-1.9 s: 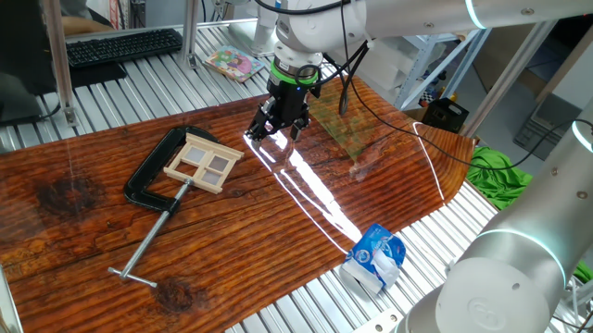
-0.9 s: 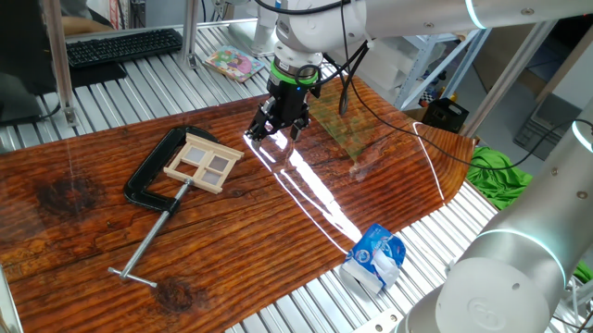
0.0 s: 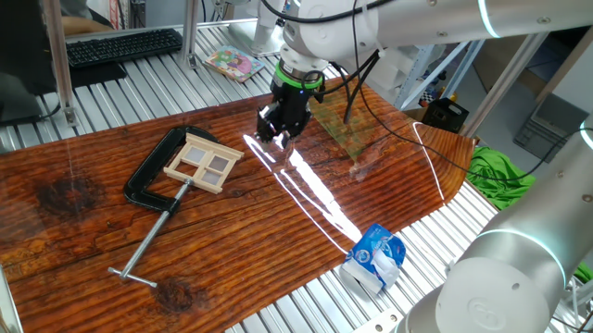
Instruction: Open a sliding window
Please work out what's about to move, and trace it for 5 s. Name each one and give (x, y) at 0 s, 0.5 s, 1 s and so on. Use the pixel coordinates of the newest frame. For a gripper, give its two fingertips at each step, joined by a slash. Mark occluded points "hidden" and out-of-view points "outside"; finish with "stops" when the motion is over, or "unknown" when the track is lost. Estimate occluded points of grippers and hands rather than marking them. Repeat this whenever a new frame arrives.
gripper: (261, 150)/(286, 145) (269, 149)/(275, 148) (270, 151)/(270, 151) (263, 158)/(263, 158) (257, 162)/(257, 162) (251, 163)/(251, 163) (246, 165)/(246, 165) (240, 166)/(240, 166) stops

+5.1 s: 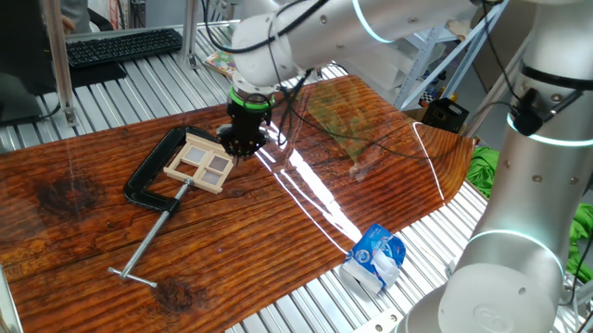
gripper: (235, 164)/(235, 164) (235, 164)/(235, 164) (236, 164)/(236, 164) (235, 164)/(235, 164) (234, 164)/(234, 164) (224, 163)/(224, 163) (216, 162)/(216, 162) stops

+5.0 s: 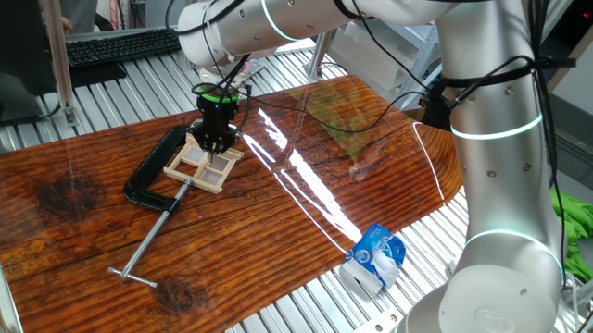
gripper: (212, 161)/(212, 161) (212, 162)/(212, 162) (216, 166)/(216, 166) (216, 166)/(216, 166) (217, 166)/(217, 166) stops

